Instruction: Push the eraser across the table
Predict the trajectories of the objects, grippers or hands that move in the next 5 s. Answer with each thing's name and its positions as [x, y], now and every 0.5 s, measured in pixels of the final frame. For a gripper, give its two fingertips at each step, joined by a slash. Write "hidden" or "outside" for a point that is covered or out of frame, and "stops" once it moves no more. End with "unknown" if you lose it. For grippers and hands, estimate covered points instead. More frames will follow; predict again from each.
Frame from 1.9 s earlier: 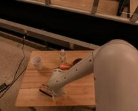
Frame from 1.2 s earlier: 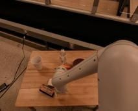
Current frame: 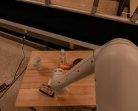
black eraser with orange label: [47, 90] [47, 90] hidden hidden hidden hidden [46, 90] hidden [42, 87] [42, 84] [44, 82]
robot's right gripper: [55, 98]/[67, 92] [53, 98]/[64, 92] [48, 99]/[59, 91] [47, 99]/[58, 91] [47, 101]/[56, 94] [52, 98]/[54, 97] [51, 96]/[52, 96] [47, 96]/[48, 95] [42, 95]/[43, 94] [40, 93]/[40, 93] [42, 92]/[43, 91]

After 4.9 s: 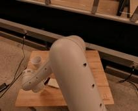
black eraser with orange label: [44, 82] [44, 82] [43, 81] [43, 81] [43, 80] [43, 80] [42, 80] [42, 80] [40, 80] [38, 81] [35, 81]
robot's right gripper: [42, 92]/[42, 91] [43, 92]/[43, 91] [43, 89]/[43, 88] [43, 86]/[44, 86] [45, 84]/[46, 83] [49, 81]/[49, 80] [50, 79]/[50, 79] [47, 80]/[48, 79] [45, 81]/[46, 81] [43, 82]/[43, 81] [40, 82]/[40, 81]

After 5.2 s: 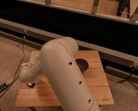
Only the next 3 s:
black eraser with orange label: [33, 81] [28, 83] [20, 85] [19, 95] [12, 102] [8, 105] [8, 105]
robot's right gripper: [38, 82]/[38, 81] [33, 83]/[33, 83] [25, 86]/[25, 85] [17, 88]/[17, 87] [15, 89]/[15, 88] [26, 88]/[26, 86] [26, 88]/[26, 86]

